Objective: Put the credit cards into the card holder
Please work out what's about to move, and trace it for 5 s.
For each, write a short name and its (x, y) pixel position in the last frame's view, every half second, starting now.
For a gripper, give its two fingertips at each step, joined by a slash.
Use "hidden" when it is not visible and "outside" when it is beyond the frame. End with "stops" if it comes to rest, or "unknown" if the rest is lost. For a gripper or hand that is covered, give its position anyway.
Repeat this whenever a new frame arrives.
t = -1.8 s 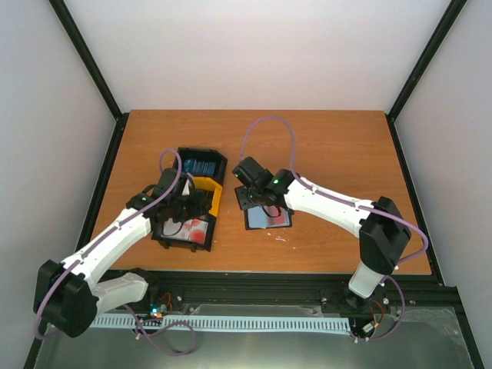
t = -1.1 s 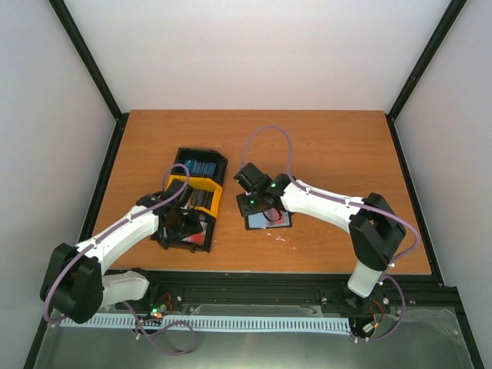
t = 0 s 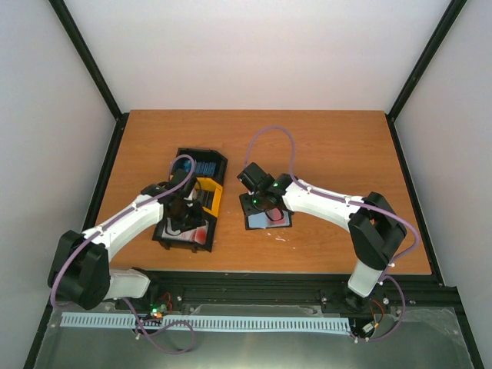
red and white credit card: (198, 231) (197, 232) (200, 224) (208, 203) (216, 182) (225, 173) (234, 169) (235, 171) (234, 175) (231, 180) (231, 179)
robot's left gripper: (197, 226)/(205, 223) (203, 233)/(208, 231) (203, 232)/(204, 231) (196, 224)/(197, 224) (214, 183)/(214, 183) (220, 179)/(221, 180) (221, 184)/(221, 189) (223, 185)/(221, 192) (224, 186)/(222, 191) (224, 185)/(223, 190) (219, 180)/(221, 187)
robot's right gripper: (243, 207)/(256, 203) (245, 206)/(258, 203) (246, 207)/(259, 204) (236, 206)/(250, 204) (222, 181)/(230, 179) (226, 174)/(226, 173) (238, 168)/(238, 168) (237, 172)/(236, 172) (236, 176)/(235, 176) (235, 180)/(235, 179) (233, 180)/(233, 180)

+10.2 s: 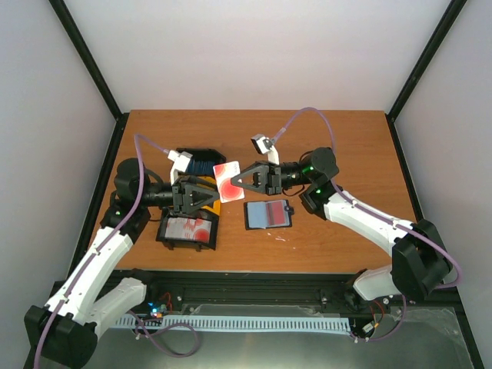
red and white credit card: (229, 182) (228, 178) (225, 175) (223, 172) (220, 178) (219, 182) (219, 183) (216, 187) (205, 202) (196, 220) (187, 224)
red and white credit card: hidden (226, 181) (226, 178) (224, 176) (222, 182) (221, 186) (220, 186) (217, 191) (206, 206) (199, 223) (198, 227)
robot's left gripper: (220, 189)/(219, 195) (220, 189)/(220, 194) (221, 189)/(220, 191) (214, 187)/(217, 190) (212, 188)/(216, 187) (212, 193)/(215, 192) (211, 198)/(215, 197) (211, 198)/(211, 198) (201, 217)/(201, 217) (193, 233)/(193, 233) (185, 235)/(185, 235)
robot's right gripper: (231, 182)/(231, 182) (229, 180)/(229, 180) (226, 175)/(226, 175) (225, 171)/(225, 171) (221, 180)/(221, 180) (221, 183)/(221, 183) (220, 183)/(220, 183) (218, 185)/(218, 185) (205, 203)/(205, 203) (198, 220)/(198, 221) (197, 221)/(199, 223)

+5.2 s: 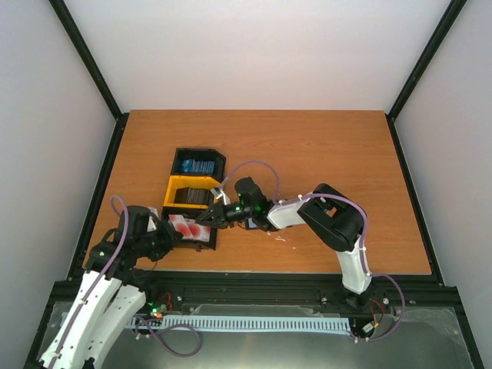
red and white credit card: (181, 227) (199, 194) (215, 169) (230, 150) (235, 149) (249, 163) (271, 186) (281, 195) (280, 201) (275, 204) (272, 208)
robot's left gripper: (181, 236)/(181, 235) (188, 213)/(188, 213) (219, 168)/(219, 168) (224, 163)/(224, 163) (228, 162)/(228, 163) (226, 160)/(229, 163) (238, 189)/(254, 190) (238, 203)/(259, 203) (236, 210)/(252, 210) (239, 213)/(250, 213) (239, 212)/(247, 212)
robot's right gripper: (196, 222)/(199, 223) (210, 192)/(215, 194) (240, 157)/(250, 160) (234, 143)/(238, 145) (235, 146)/(235, 146) (240, 152)/(241, 152) (272, 189)/(273, 189) (282, 194)/(282, 194) (278, 199)/(278, 199) (272, 203)/(272, 203) (270, 207)/(270, 207)

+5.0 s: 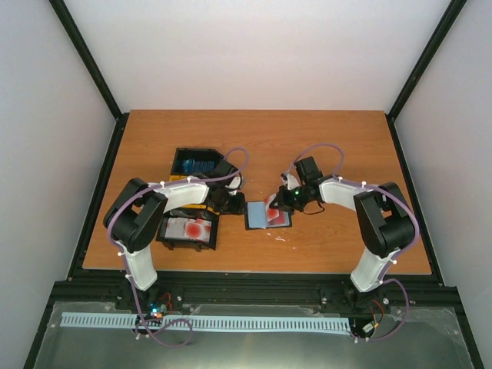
red and white credit card: (272, 208) (269, 211) (265, 214) (266, 215) (272, 216) (276, 216) (278, 216) stops
black card holder with clear sleeves: (268, 214) (266, 215) (265, 216) (268, 217) (273, 216) (276, 216) stops
robot's left gripper: (239, 212)/(247, 212) (241, 217)/(248, 217) (242, 217)/(247, 217) (241, 217)/(247, 217) (241, 218)/(247, 218) (241, 218)/(247, 218) (246, 220)/(251, 221) stops
robot's right gripper: (270, 207)/(270, 207) (268, 213)/(268, 213) (263, 213)/(264, 213) (256, 215)/(259, 217) (259, 211)/(270, 215) (266, 211)/(283, 215) (263, 215)/(281, 217) (266, 214)/(281, 216) (272, 220)/(276, 221) (271, 217)/(271, 217) (270, 211)/(281, 214)

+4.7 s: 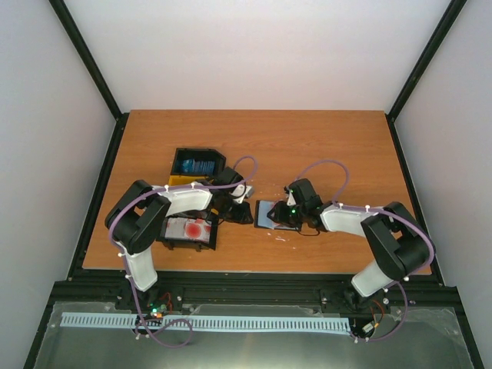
robot's left gripper: (248, 222)/(253, 222) (248, 221)/(253, 222) (249, 222)/(253, 222) (250, 220)/(255, 221) (249, 220)/(253, 220) (250, 217)/(255, 218) (250, 218)/(255, 218) (251, 217)/(256, 218) (255, 217)/(258, 217) (258, 217)/(260, 217) (255, 214)/(258, 214)
robot's right gripper: (268, 215)/(275, 217) (275, 214)/(284, 217) (276, 214)/(276, 214) (271, 213)/(272, 214) (271, 211)/(283, 216) (276, 210)/(290, 216) (283, 211)/(297, 216) (283, 209)/(298, 212) (279, 209)/(291, 211) (271, 211)/(283, 214) (274, 208)/(287, 211)

